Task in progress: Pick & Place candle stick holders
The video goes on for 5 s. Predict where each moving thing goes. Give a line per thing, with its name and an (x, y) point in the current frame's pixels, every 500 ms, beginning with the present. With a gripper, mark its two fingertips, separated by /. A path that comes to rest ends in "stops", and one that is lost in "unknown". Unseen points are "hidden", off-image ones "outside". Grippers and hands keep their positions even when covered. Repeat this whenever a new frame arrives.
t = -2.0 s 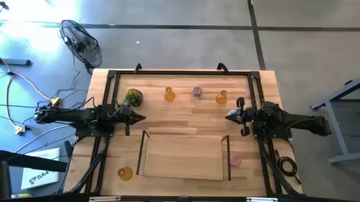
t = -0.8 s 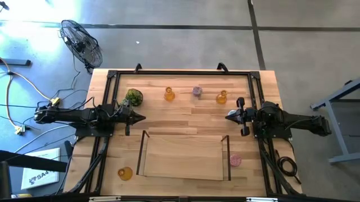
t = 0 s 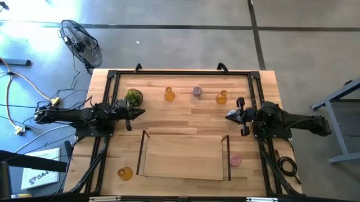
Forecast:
robot's left gripper: (146, 111)/(146, 111) (145, 109)/(145, 109) (142, 100)/(143, 103) (137, 91)/(139, 100) (136, 90)/(139, 99) (138, 93)/(141, 102) (139, 93)/(142, 102) (140, 94)/(143, 103) stops
robot's right gripper: (225, 117)/(225, 117) (225, 117)/(225, 117) (225, 117)/(225, 117) (226, 114)/(226, 114) (226, 112)/(226, 112) (225, 110)/(225, 109) (226, 104)/(229, 97) (234, 96)/(238, 87) (231, 79)/(237, 72) (227, 78)/(232, 71) (226, 79)/(231, 73)

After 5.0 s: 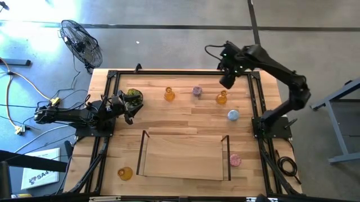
robot's left gripper: (141, 96)/(144, 105) (141, 97)/(144, 105) (141, 97)/(144, 105) (141, 97)/(144, 105) (142, 97)/(145, 106) (142, 98)/(145, 106) (142, 98)/(145, 106) (143, 100)/(145, 108) (143, 100)/(145, 109) (143, 101)/(145, 110) (145, 106)/(145, 116)
robot's right gripper: (226, 79)/(231, 73) (222, 91)/(226, 85) (221, 96)/(224, 90) (221, 96)/(225, 90) (222, 97)/(225, 91) (222, 98)/(225, 93) (222, 98)/(225, 94) (216, 102)/(217, 97) (210, 123)/(212, 118) (209, 144)/(213, 139) (203, 154)/(208, 150)

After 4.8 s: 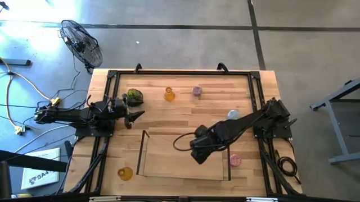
robot's left gripper: (144, 103)/(146, 112) (146, 108)/(146, 118) (146, 111)/(145, 120) (146, 111)/(145, 121) stops
robot's right gripper: (203, 151)/(208, 147) (205, 154)/(210, 150) (211, 151)/(215, 146) (212, 150)/(215, 144) (212, 149)/(215, 143) (211, 150)/(215, 143) (212, 152)/(216, 145) (207, 152)/(211, 146) stops

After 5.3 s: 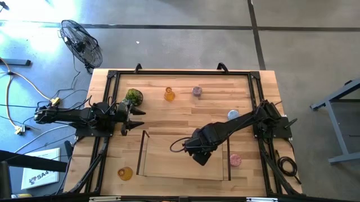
robot's right gripper: (207, 151)/(211, 144) (207, 151)/(211, 144) (207, 153)/(211, 147) (206, 154)/(211, 148) (208, 152)/(213, 146) (209, 150)/(216, 143) (211, 135)/(224, 125) (214, 108)/(229, 101) (228, 107)/(243, 106) (226, 114)/(240, 115) (225, 115)/(238, 118)

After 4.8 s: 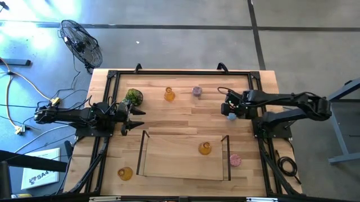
blue glass candlestick holder: (232, 115) (231, 115) (228, 110) (225, 105) (222, 100) (213, 127) (209, 149) (211, 158) hidden hidden hidden
robot's right gripper: (225, 115)/(238, 118) (225, 114)/(237, 117) (227, 115)/(236, 117) (227, 106)/(237, 107) (215, 105)/(222, 101) (207, 138)/(208, 128) (208, 161)/(206, 149) (214, 167)/(212, 154) (216, 178)/(212, 165) (218, 173)/(215, 161) (213, 172)/(211, 160)

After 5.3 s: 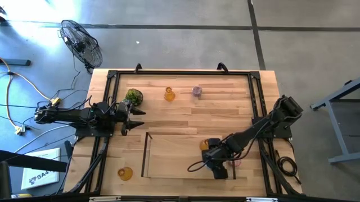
robot's left gripper: (146, 114)/(145, 123) (146, 114)/(145, 123) (146, 114)/(145, 123) (146, 114)/(145, 123) (146, 114)/(145, 123) (146, 114)/(145, 123) (146, 114)/(145, 123) (146, 114)/(145, 123) (146, 114)/(145, 123) (146, 114)/(145, 123) (145, 106)/(146, 115)
robot's right gripper: (211, 171)/(210, 159) (213, 172)/(211, 160) (214, 176)/(212, 164) (214, 176)/(212, 164) (213, 176)/(212, 164) (214, 179)/(213, 165) (215, 181)/(214, 166) (215, 187)/(210, 172) (249, 199)/(226, 186) (253, 193)/(233, 176) (220, 148)/(220, 122)

